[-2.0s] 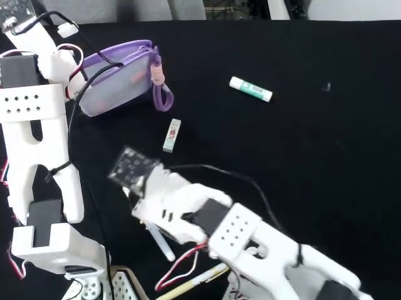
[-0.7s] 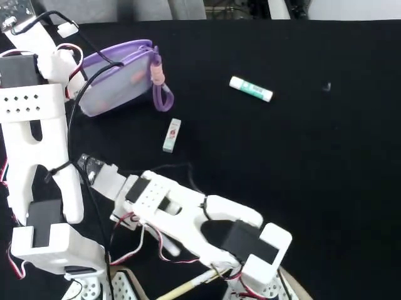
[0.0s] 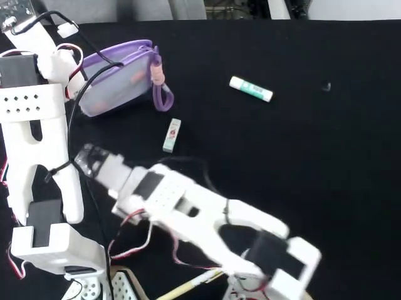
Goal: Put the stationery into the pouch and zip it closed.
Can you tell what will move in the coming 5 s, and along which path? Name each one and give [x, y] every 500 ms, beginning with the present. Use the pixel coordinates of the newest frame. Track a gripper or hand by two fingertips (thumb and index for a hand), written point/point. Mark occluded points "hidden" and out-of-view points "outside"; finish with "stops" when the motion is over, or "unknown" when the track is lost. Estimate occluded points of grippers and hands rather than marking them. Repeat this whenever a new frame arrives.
purple mesh zipper pouch: [118, 78] [118, 78] [119, 78] [131, 82] [140, 84] [148, 84] [150, 84] [147, 84] [149, 84] [154, 79] [166, 88]
white and cream pen: [152, 208] [167, 166] [168, 114] [158, 74] [153, 68] [149, 69] [146, 65] [158, 58] [185, 56] [192, 56] [178, 50]
left gripper: [88, 92]/[91, 88] [88, 92]/[91, 88] [89, 92]/[93, 88] [99, 93]/[103, 89] [107, 94]/[111, 90] [114, 94]/[118, 91] [116, 94]/[120, 91] [115, 94]/[119, 91] [115, 96]/[119, 92] [117, 97]/[120, 93] [128, 102]/[131, 98]
right gripper: [128, 200]/[134, 194] [145, 155]/[153, 147] [147, 100]/[157, 90] [142, 60]/[155, 49] [138, 54]/[153, 43] [135, 55]/[152, 45] [127, 50]/[143, 40] [143, 46]/[161, 38] [177, 46]/[201, 41] [187, 44]/[212, 39] [175, 37]/[196, 32]

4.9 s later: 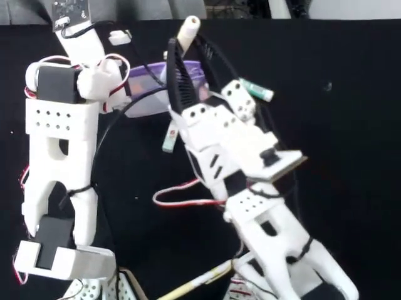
purple mesh zipper pouch: [165, 88] [167, 88] [151, 82] [150, 84] [126, 77] [100, 71] [98, 72] stops
white and cream pen: [177, 51] [185, 45] [165, 54] [154, 78] [129, 78] [103, 73] [101, 74] stops
left gripper: [128, 102]/[131, 97] [128, 103]/[132, 98] [115, 99]/[118, 95] [113, 98]/[116, 94] [92, 96]/[95, 91] [70, 93]/[73, 89] [68, 94]/[71, 90] [68, 94]/[71, 90] [68, 94]/[71, 90] [72, 96]/[75, 92] [72, 94]/[75, 90]
right gripper: [173, 39]/[195, 34] [182, 29]/[202, 26] [162, 39]/[179, 34] [163, 46]/[192, 30] [181, 41]/[215, 25] [201, 44]/[236, 30] [180, 142]/[209, 119] [169, 218]/[180, 192] [174, 257]/[172, 231] [181, 274]/[175, 250] [181, 276]/[174, 252]

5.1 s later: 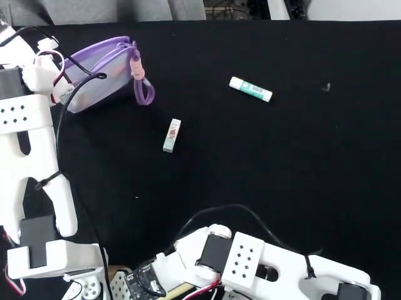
purple mesh zipper pouch: [98, 74] [99, 74] [99, 74] [101, 77] [102, 78] [102, 78] [102, 80] [103, 80] [103, 81] [104, 81] [109, 81]
white and cream pen: [101, 76] [101, 76] [101, 76] [103, 79] [105, 80] [105, 80] [105, 81] [105, 82] [105, 82] [106, 83] [111, 83]
yellow pen: [195, 281] [195, 281] [195, 281] [195, 281] [195, 281] [195, 281] [195, 281] [195, 281] [195, 281] [193, 276] [186, 248]
left gripper: [71, 94]/[75, 89] [73, 93]/[76, 89] [73, 93]/[76, 89] [75, 95]/[78, 91] [76, 96]/[79, 91] [76, 96]/[79, 91] [76, 97]/[79, 93] [77, 98]/[80, 94] [77, 98]/[80, 94] [78, 98]/[81, 94] [84, 99]/[87, 94]
right gripper: [181, 276]/[174, 252] [181, 277]/[174, 252] [181, 277]/[175, 253] [181, 244]/[179, 217] [201, 180]/[214, 161] [221, 155]/[241, 146] [224, 156]/[238, 151] [223, 159]/[234, 155] stops
human hand: outside outside outside outside outside outside outside outside outside [197, 287]/[203, 261] [186, 258]/[194, 238]

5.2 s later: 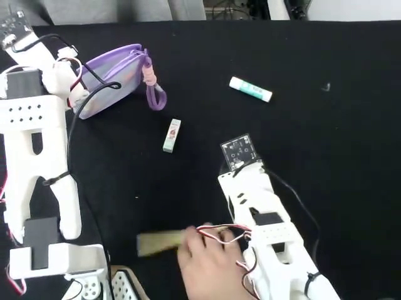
yellow pen: [183, 238] [186, 219] [186, 220] [186, 220] [186, 220] [186, 220] [186, 220] hidden hidden hidden [187, 217]
right gripper: [223, 160]/[234, 156] [223, 160]/[234, 156] [223, 160]/[234, 156] [223, 160]/[234, 156] [223, 160]/[234, 156] [218, 162]/[229, 157] [201, 175]/[212, 166] [180, 203]/[190, 185] [166, 218]/[174, 198] [163, 216]/[170, 200] [161, 213]/[165, 203]
human hand: [182, 247]/[190, 228] [187, 257]/[194, 232] [195, 290]/[205, 274] outside outside outside outside outside outside outside outside

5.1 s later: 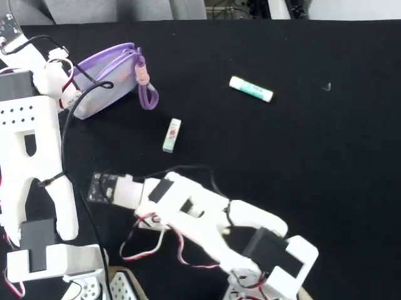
purple mesh zipper pouch: [105, 81] [105, 81] [109, 80] [118, 79] [128, 80] [139, 82] [144, 83] [144, 85] [143, 85] [141, 86] [134, 85]
white and cream pen: [108, 84] [108, 84] [112, 83] [121, 82] [130, 83] [141, 85] [146, 86] [146, 88] [145, 88] [143, 89] [136, 88]
yellow pen: [187, 217] [192, 221] [187, 202] hidden [189, 66] [186, 41] [187, 33] [180, 36] [159, 50] [143, 70] [126, 81]
left gripper: [80, 99]/[83, 95] [80, 99]/[83, 95] [84, 99]/[87, 95] [94, 99]/[97, 95] [102, 99]/[105, 95] [110, 99]/[113, 94] [113, 99]/[117, 95] [114, 100]/[117, 95] [114, 100]/[117, 96] [113, 99]/[116, 95] [103, 96]/[106, 92]
right gripper: [160, 212]/[164, 203] [160, 212]/[164, 204] [162, 163]/[168, 155] [174, 94]/[184, 87] [176, 36]/[190, 30] [192, 8]/[209, 8] [198, 3]/[215, 3] [189, 9]/[206, 7] [162, 25]/[177, 23] [150, 44]/[169, 39] [158, 46]/[199, 34]

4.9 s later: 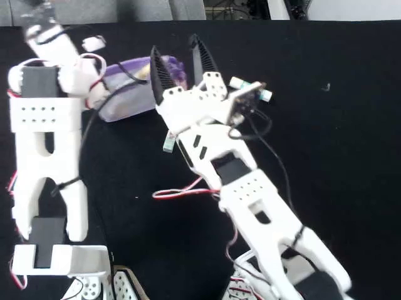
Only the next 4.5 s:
purple mesh zipper pouch: [139, 88] [114, 74] [99, 76] [88, 80] [85, 81] [85, 81] [88, 81] stops
white and cream pen: [141, 91] [116, 79] [101, 81] [91, 84] [88, 85] [88, 85] [91, 85] stops
yellow pen: [130, 83] [111, 74] [98, 79] [89, 82] [85, 83] [86, 83] [88, 83] stops
left gripper: [107, 97]/[110, 93] [87, 92]/[90, 87] [73, 93]/[76, 88] [65, 95]/[68, 90] [62, 96]/[65, 91] [63, 96]/[66, 92] [67, 97]/[70, 93] [70, 98]/[73, 94] stops
right gripper: [154, 46]/[194, 34] [171, 49]/[219, 30] [195, 45]/[246, 29] [180, 73]/[213, 65] [162, 112]/[187, 107] [158, 131]/[184, 128] [162, 132]/[186, 131] [166, 129]/[185, 130] [170, 127]/[181, 128] [169, 126]/[179, 127]

